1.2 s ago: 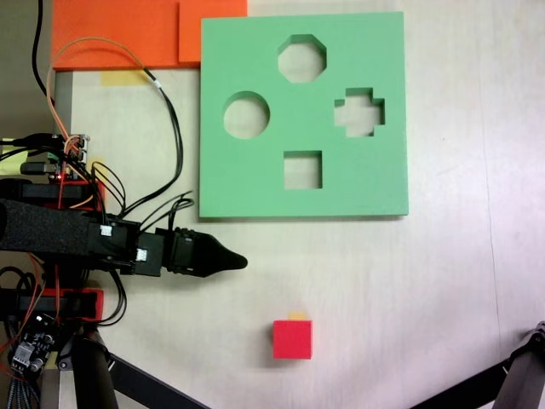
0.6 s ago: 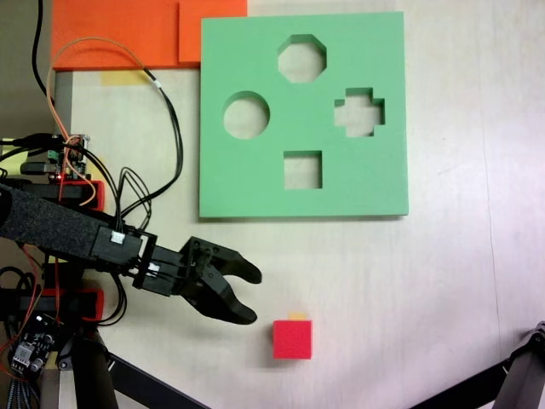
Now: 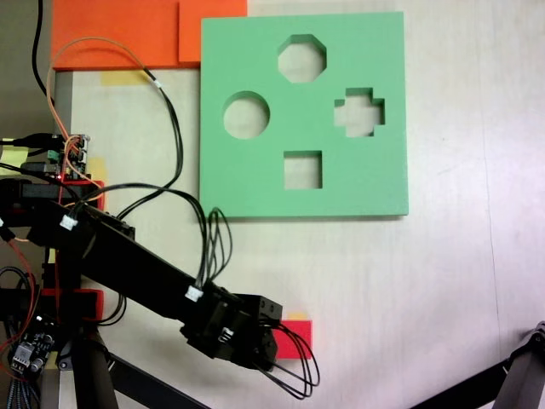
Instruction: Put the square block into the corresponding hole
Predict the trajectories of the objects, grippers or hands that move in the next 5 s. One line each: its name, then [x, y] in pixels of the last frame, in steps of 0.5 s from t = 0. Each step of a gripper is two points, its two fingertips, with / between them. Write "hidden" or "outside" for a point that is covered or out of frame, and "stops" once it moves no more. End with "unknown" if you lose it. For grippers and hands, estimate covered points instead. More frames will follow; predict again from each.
red square block: [293, 339] [293, 339] [293, 339] [283, 323] [285, 224] [296, 173] [302, 166] stops
black robot gripper: [274, 313]/[269, 354] [281, 311]/[279, 362] [291, 312]/[289, 362] [285, 303]/[284, 343] [288, 204]/[284, 242] [296, 152]/[293, 190] [300, 145]/[298, 183] [302, 144]/[301, 190] [290, 151]/[300, 205] [250, 192]/[276, 234] [245, 232]/[256, 247]

